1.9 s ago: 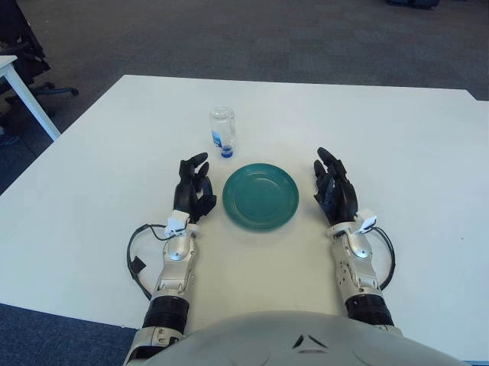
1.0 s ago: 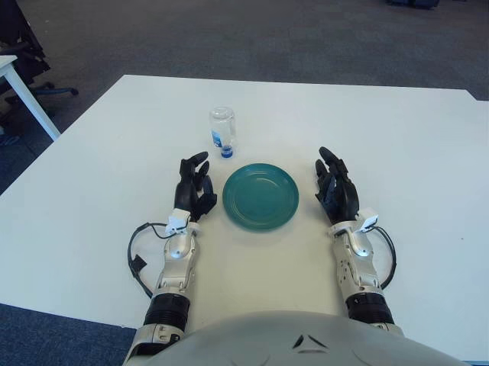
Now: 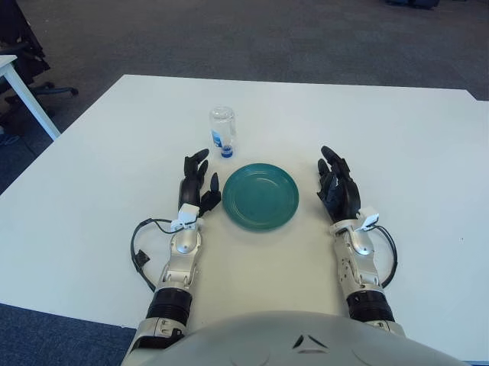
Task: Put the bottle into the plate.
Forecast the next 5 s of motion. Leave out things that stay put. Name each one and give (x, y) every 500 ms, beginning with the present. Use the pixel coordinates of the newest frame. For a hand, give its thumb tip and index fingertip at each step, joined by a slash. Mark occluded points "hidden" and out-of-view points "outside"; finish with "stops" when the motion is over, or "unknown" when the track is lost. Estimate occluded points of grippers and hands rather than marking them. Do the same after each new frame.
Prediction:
hand on the left: (215, 173)/(208, 150) (224, 170)/(204, 143) (230, 169)/(201, 140) (235, 168)/(205, 139) (235, 165)/(205, 137) (230, 159)/(199, 134) (230, 156)/(197, 132) (230, 153)/(193, 132) (232, 149)/(195, 131) (235, 148)/(199, 129) (239, 146)/(202, 127)
hand on the right: (333, 175)/(323, 147) (335, 174)/(324, 147) (335, 174)/(325, 146) (337, 172)/(326, 146) (338, 171)/(327, 144) (338, 168)/(328, 142) (340, 166)/(329, 140) (342, 164)/(331, 138) (344, 161)/(333, 136) stops

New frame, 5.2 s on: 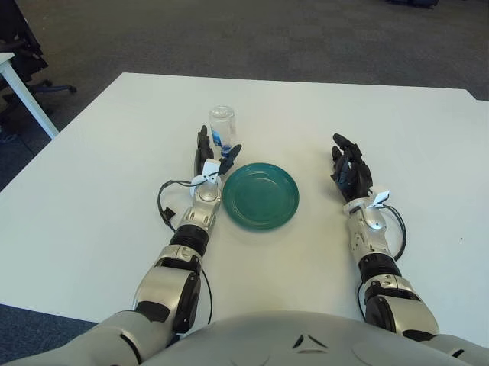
clear plastic bottle with blue cap: (223, 132) (223, 132) (223, 132) (223, 132) (223, 132) (223, 132) (226, 131) (230, 129) (232, 127) (233, 124) (233, 123)
hand on the left: (240, 146)/(204, 126) (239, 142)/(204, 122) (240, 139)/(204, 118) (239, 138)/(203, 118) (240, 135)/(204, 114) (241, 133)/(206, 113) (243, 133)/(209, 113) (244, 132)/(211, 112) (243, 132)/(214, 110) stops

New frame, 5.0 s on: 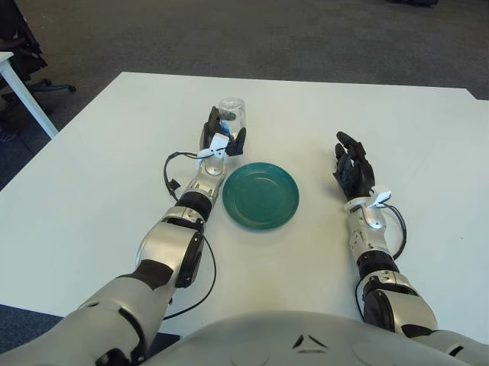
clear plastic bottle with blue cap: (233, 123) (235, 111) (245, 118) (250, 138) (251, 153) (251, 163) (252, 165) (252, 167) (253, 169) stops
hand on the left: (244, 128)/(215, 107) (246, 120)/(213, 92) (256, 132)/(226, 94) (260, 153)/(233, 112) (260, 166)/(235, 126) (259, 177)/(235, 137) (260, 178)/(237, 139) (260, 179)/(237, 142) (260, 181)/(237, 145) stops

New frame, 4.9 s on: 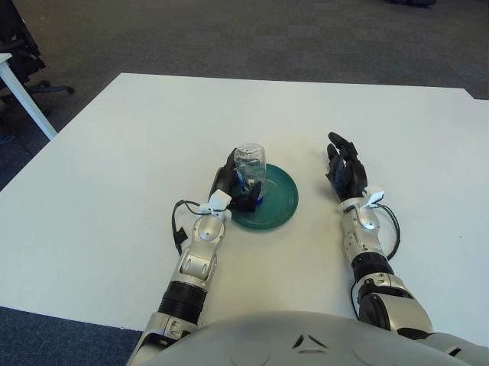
clear plastic bottle with blue cap: (252, 172) (252, 169) (252, 168) (253, 167) (256, 166) (259, 169) (261, 170) (262, 170) (262, 168) (261, 166) (259, 164)
green plate: (261, 196) (261, 196) (261, 196) (260, 196) (258, 192) (253, 182) (250, 176) stops
hand on the left: (260, 181)/(236, 149) (261, 180)/(236, 147) (261, 178)/(237, 146) (264, 181)/(237, 145) (268, 184)/(240, 145) (269, 187)/(246, 145) (270, 188)/(250, 144) (271, 186)/(248, 141) (270, 184)/(246, 140) (270, 182)/(246, 140) (269, 180)/(243, 137)

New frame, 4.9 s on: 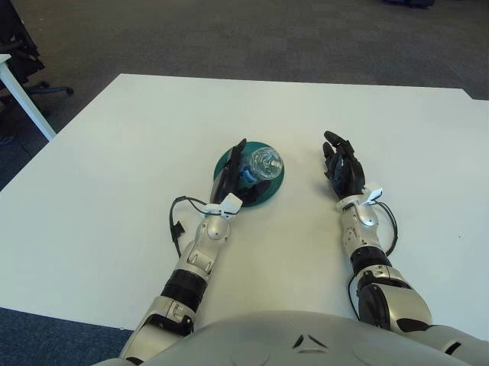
clear plastic bottle with blue cap: (261, 165) (254, 159) (261, 157) (274, 170) (272, 169) (270, 168) stops
hand on the left: (270, 181)/(245, 140) (264, 172)/(235, 128) (263, 165)/(234, 118) (262, 162)/(231, 111) (261, 162)/(231, 111) (261, 162)/(231, 111) (254, 162)/(224, 112) (203, 137)/(172, 98) (198, 148)/(182, 115) (192, 158)/(192, 133) (191, 164)/(200, 144)

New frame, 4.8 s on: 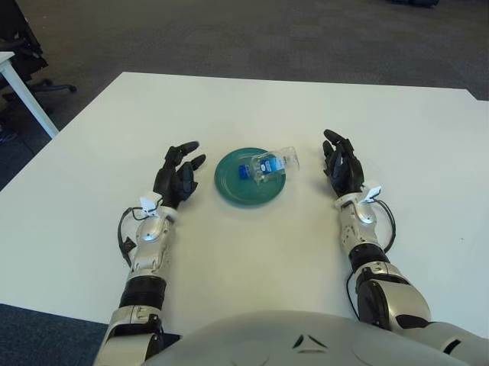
green plate: (250, 177) (250, 177) (250, 177) (252, 178) (255, 179) stops
hand on the left: (189, 164)/(198, 143) (194, 164)/(203, 145) (200, 164)/(208, 147) (204, 165)/(212, 148) (208, 166)/(216, 149) (212, 167)/(220, 150) (213, 169)/(222, 151) (213, 170)/(222, 152) (212, 171)/(222, 153) (211, 171)/(221, 154) (209, 173)/(219, 155)
hand on the right: (336, 155)/(325, 130) (336, 159)/(324, 135) (336, 162)/(322, 140) (337, 165)/(322, 143) (339, 167)/(323, 145) (340, 169)/(324, 147) stops

